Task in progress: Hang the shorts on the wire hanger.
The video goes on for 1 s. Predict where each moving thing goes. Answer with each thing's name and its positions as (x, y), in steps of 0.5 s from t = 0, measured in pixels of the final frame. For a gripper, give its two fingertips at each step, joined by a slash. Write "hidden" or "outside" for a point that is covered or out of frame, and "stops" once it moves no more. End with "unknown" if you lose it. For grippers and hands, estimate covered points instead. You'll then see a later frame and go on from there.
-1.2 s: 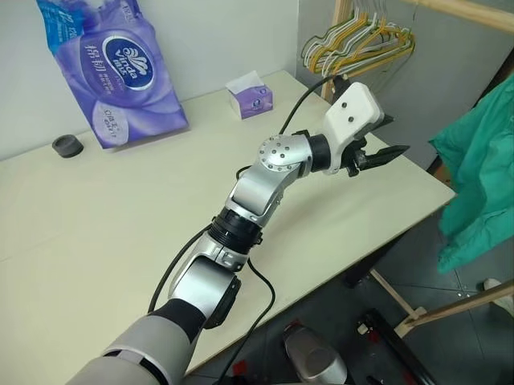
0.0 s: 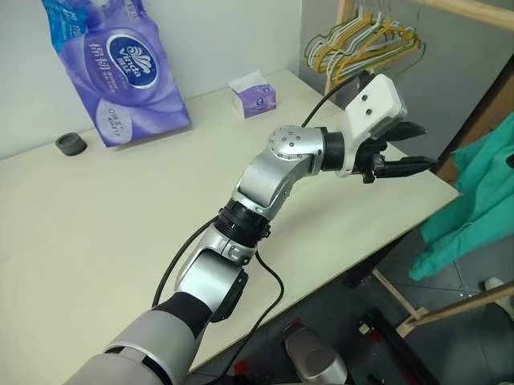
left gripper: (426, 131)/(439, 162) (402, 126)/(416, 155) (372, 121)/(385, 146)

